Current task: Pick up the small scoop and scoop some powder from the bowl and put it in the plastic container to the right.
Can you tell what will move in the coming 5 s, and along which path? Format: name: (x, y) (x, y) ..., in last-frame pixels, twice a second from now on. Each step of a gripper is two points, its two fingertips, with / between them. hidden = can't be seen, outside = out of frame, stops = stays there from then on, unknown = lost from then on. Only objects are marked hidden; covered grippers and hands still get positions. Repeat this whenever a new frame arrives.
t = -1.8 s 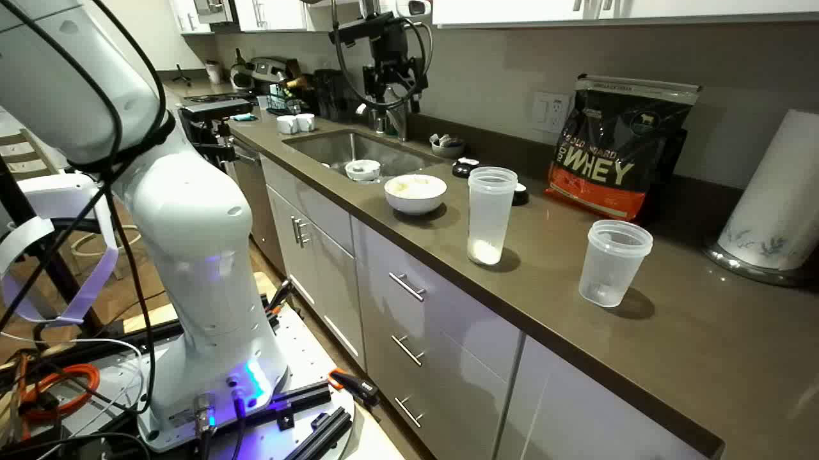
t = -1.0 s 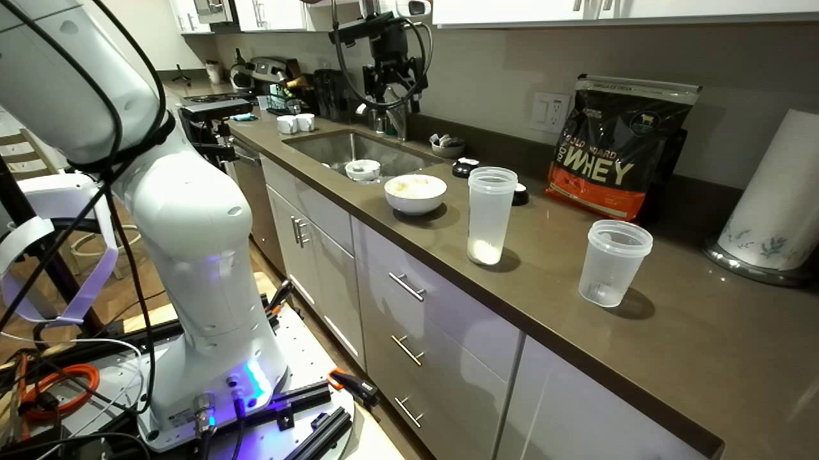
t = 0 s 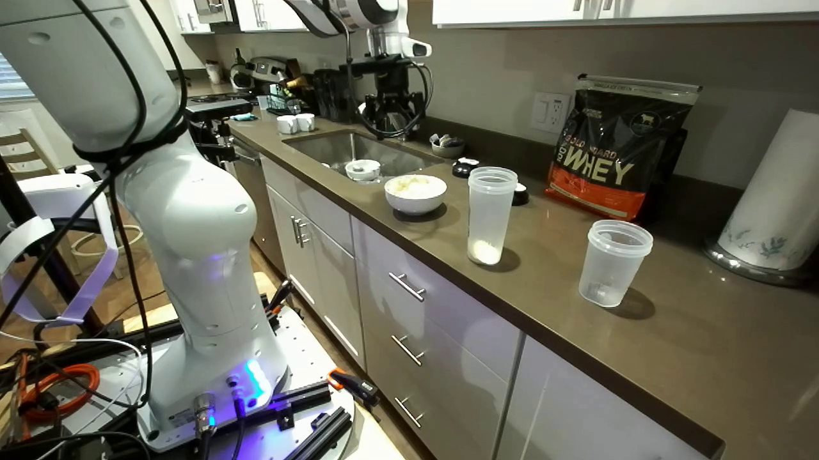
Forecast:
gripper: (412, 141)/(383, 140) (419, 143)/(391, 140) (418, 150)/(389, 147) (421, 153)/(392, 150) (424, 168)/(395, 164) (415, 180)/(392, 177) (417, 179)/(407, 178) (414, 185)/(400, 184) (405, 191)/(399, 190) (409, 191)/(398, 190) (418, 186)/(408, 185)

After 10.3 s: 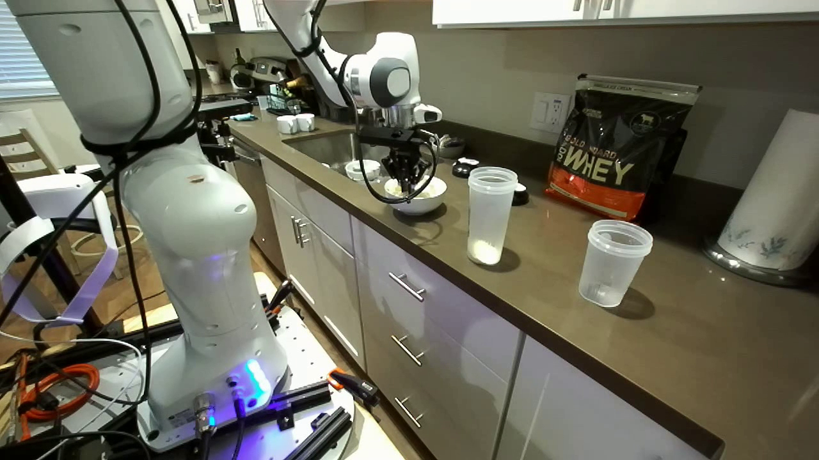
small white scoop: (420, 188) (420, 188) (420, 187) (421, 186) (422, 185) (422, 182) (423, 180) (423, 177) (427, 176) (432, 175) (442, 171)
gripper: (412, 196)/(406, 195) (410, 195)/(408, 195) (410, 194)/(408, 194) (411, 192)/(409, 191) (411, 189)/(409, 189) (409, 184)/(408, 184) (409, 179)/(408, 179) (413, 179)/(411, 179) (419, 179)/(417, 179) (424, 179)/(422, 179) (433, 175)/(432, 175)

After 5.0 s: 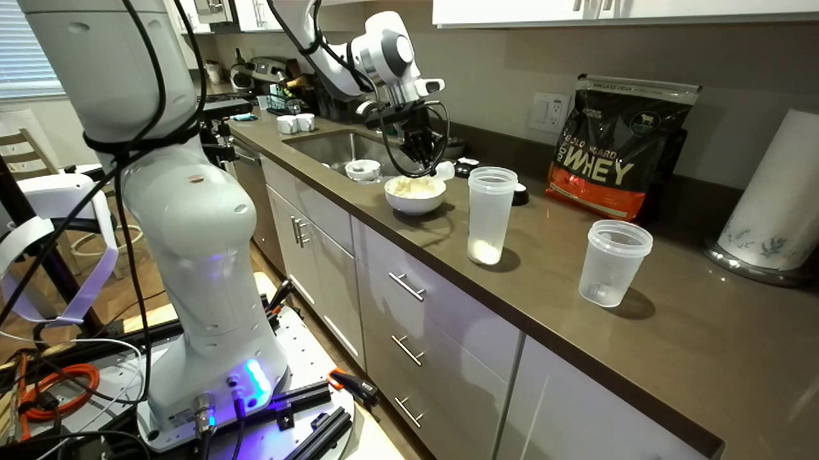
small white scoop: (442, 171) (443, 172) (440, 172) (439, 174) (437, 177) (432, 181) (426, 186) (419, 190) (418, 190) (427, 188) (438, 184)
gripper: (433, 175)/(432, 175) (434, 177)/(432, 177) (432, 177)/(430, 177) (431, 178)/(430, 179) (431, 179)/(429, 180) (424, 184)/(423, 184) (420, 187)/(418, 188) (414, 190)/(413, 191) (414, 191)/(413, 191) (423, 188)/(422, 189) (431, 186)/(430, 187)

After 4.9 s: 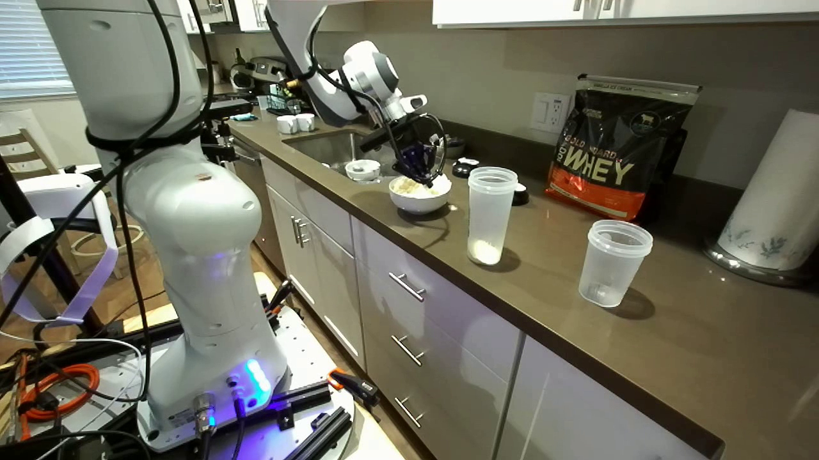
small white scoop: (438, 184) (438, 184) (438, 184) (432, 187) (426, 189) stops
gripper: (431, 187)/(429, 187) (433, 185)/(431, 186) (432, 186)/(430, 187) (427, 190)/(426, 190) (420, 192)/(419, 193) stops

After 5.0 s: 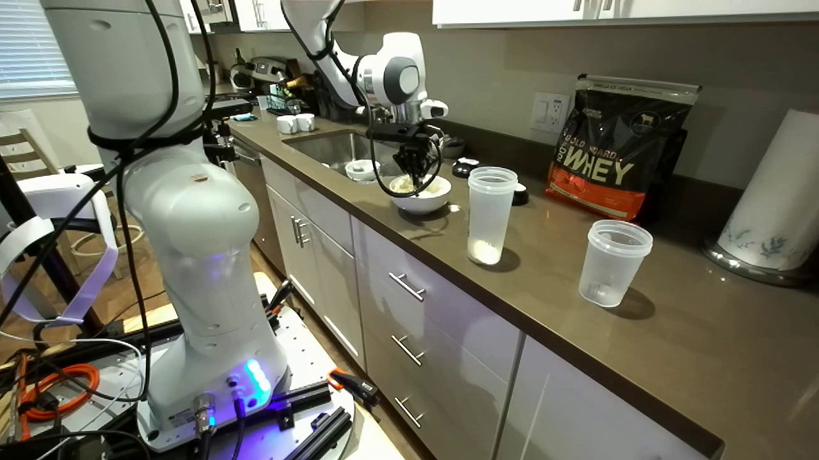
small white scoop: (424, 189) (421, 186) (418, 182) (418, 179) (419, 172) (421, 163) (421, 152) (426, 145) (434, 139) (441, 133) (455, 125)
gripper: (419, 189)/(418, 188) (415, 188)/(414, 187) (413, 181)/(411, 181) (410, 179)/(408, 179) (411, 176)/(409, 176) (413, 165)/(412, 164) (411, 154)/(409, 153) (413, 146)/(411, 145) (418, 142)/(417, 141) (426, 135)/(425, 134) (439, 128)/(438, 127)

